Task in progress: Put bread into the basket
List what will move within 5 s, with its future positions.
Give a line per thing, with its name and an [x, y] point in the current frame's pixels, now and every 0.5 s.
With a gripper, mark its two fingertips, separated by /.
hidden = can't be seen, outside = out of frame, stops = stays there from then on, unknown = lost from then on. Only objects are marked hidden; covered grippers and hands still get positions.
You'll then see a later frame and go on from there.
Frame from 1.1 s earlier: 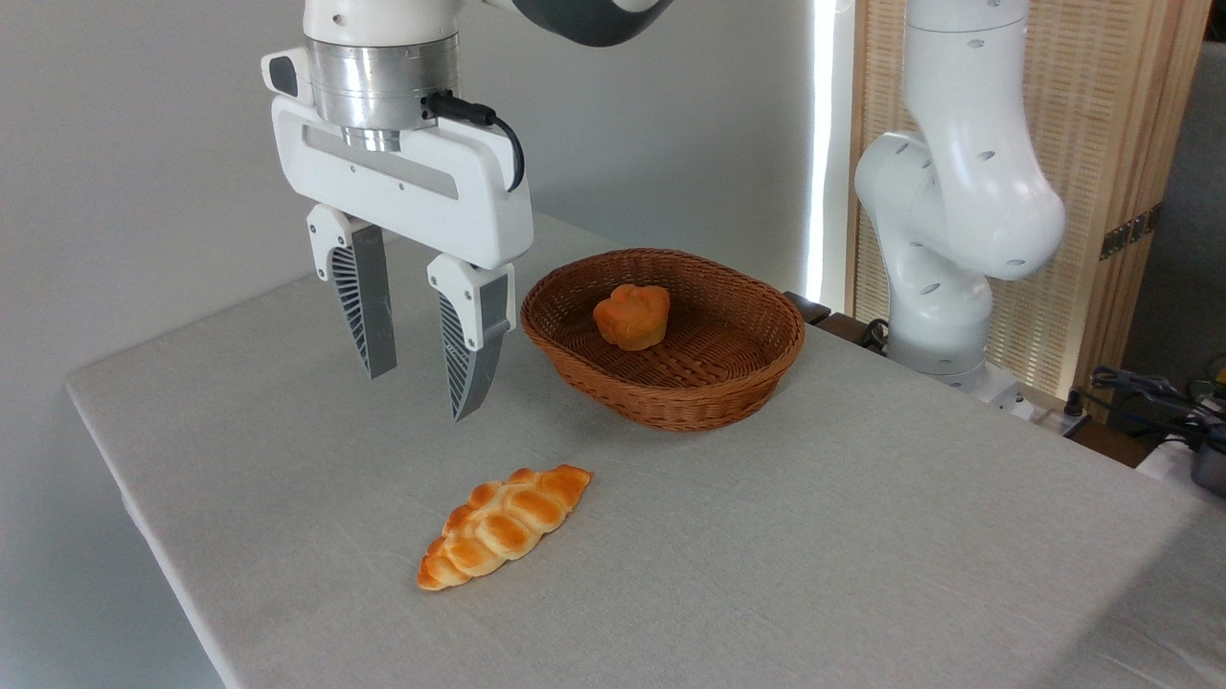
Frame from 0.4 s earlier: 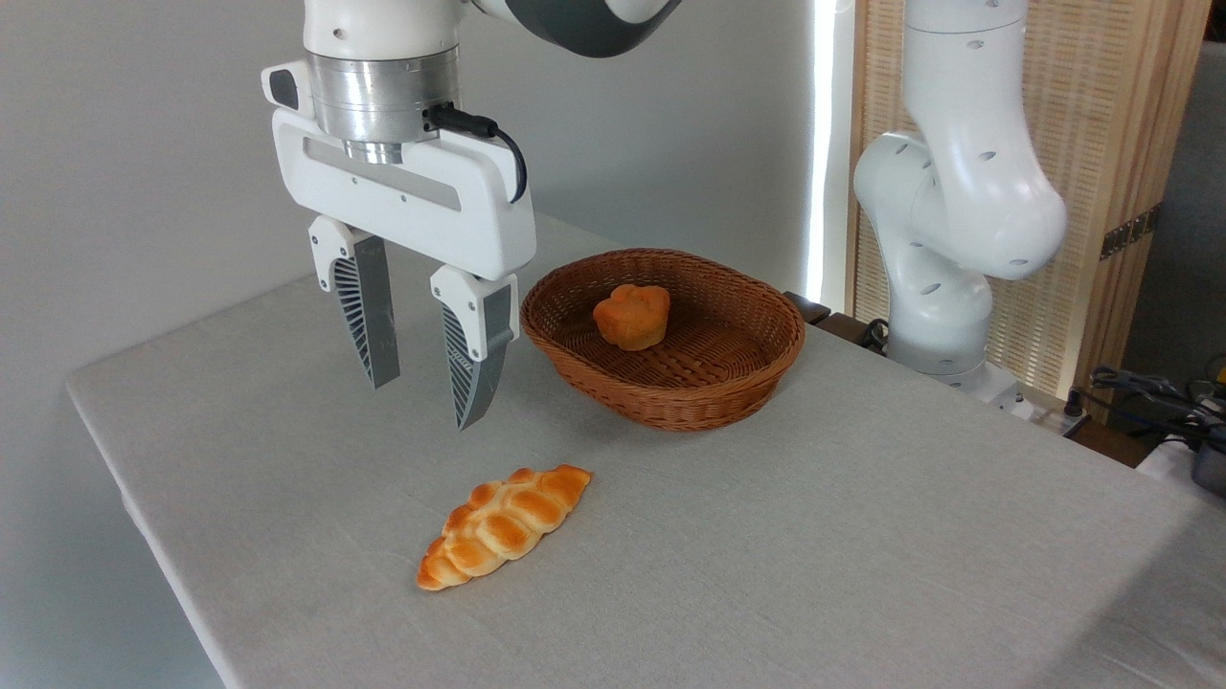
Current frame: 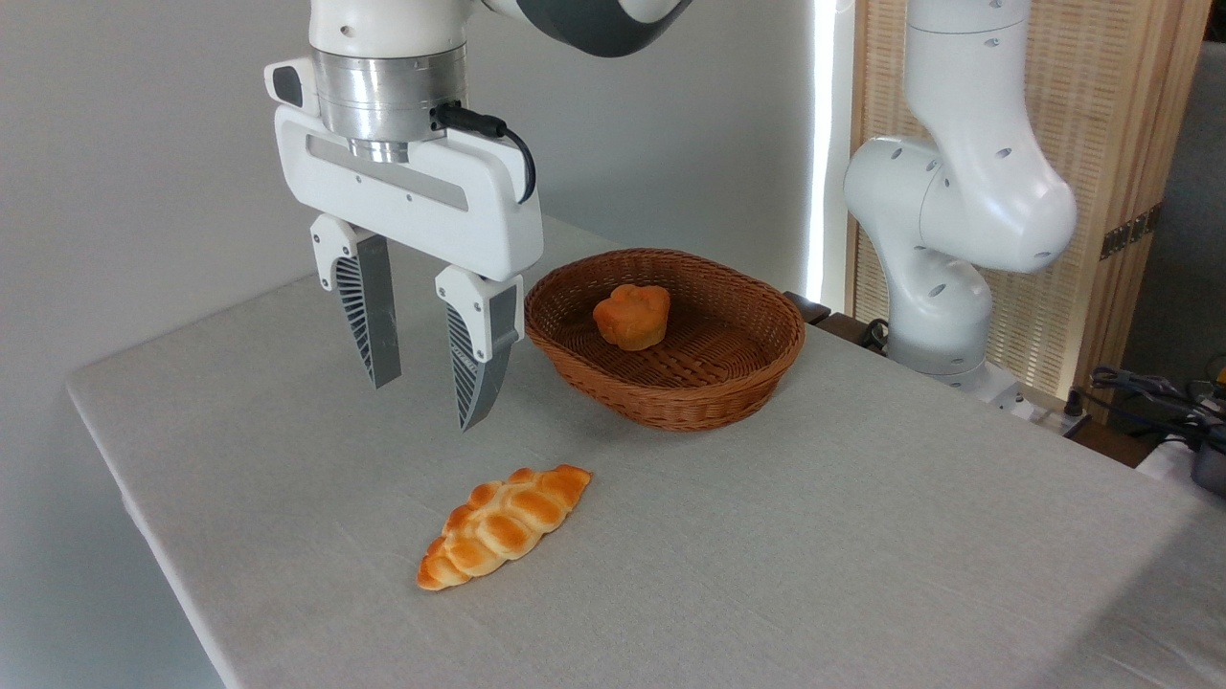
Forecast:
braided golden bread loaf: [504, 524] [504, 524] [504, 524] [504, 524] [501, 520] [496, 514] [496, 513] [467, 465] [504, 353] [584, 277] [653, 237]
robot gripper: [383, 385]/[469, 429] [395, 385]/[480, 426] [424, 408]/[501, 451] [463, 446]/[528, 494] [479, 472]/[538, 522] [479, 489]/[538, 540] [486, 500]/[529, 538] [461, 453]/[493, 480] [495, 342]/[528, 368] [576, 272]/[605, 292] [651, 239]/[670, 253]

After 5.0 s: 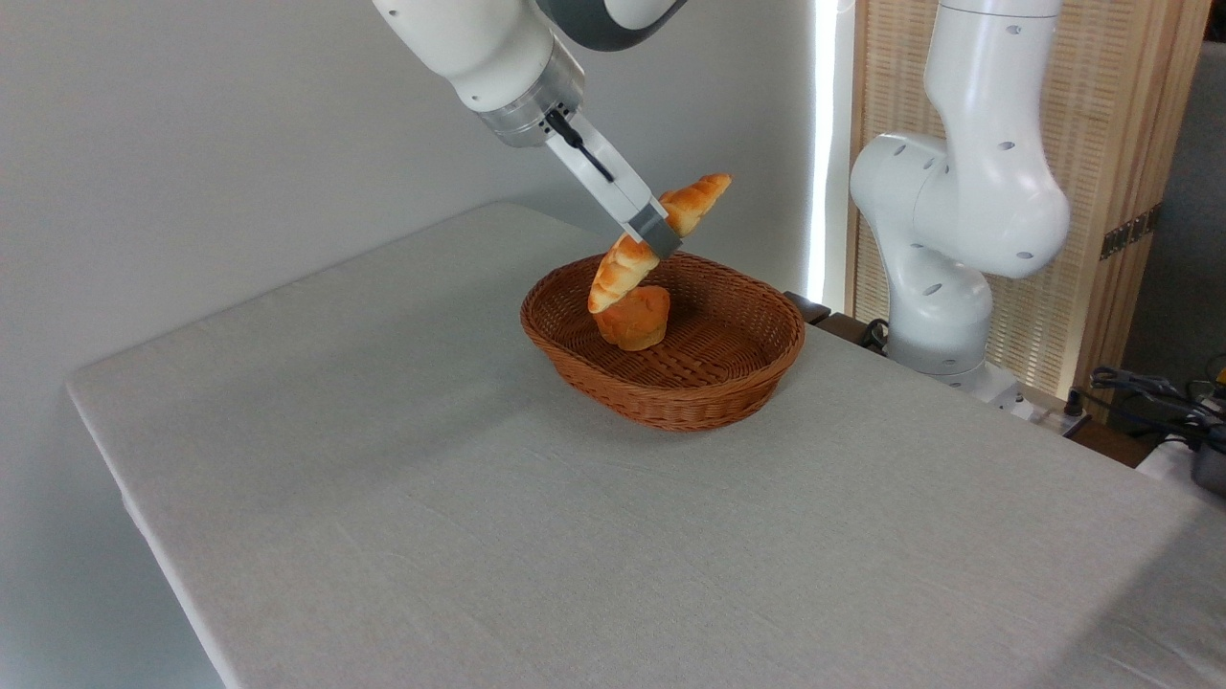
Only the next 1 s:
braided golden bread loaf: [653, 237] [657, 306] [649, 371]
robot gripper: [651, 239]/[670, 253] [651, 239]/[678, 264] [536, 279]/[575, 331]

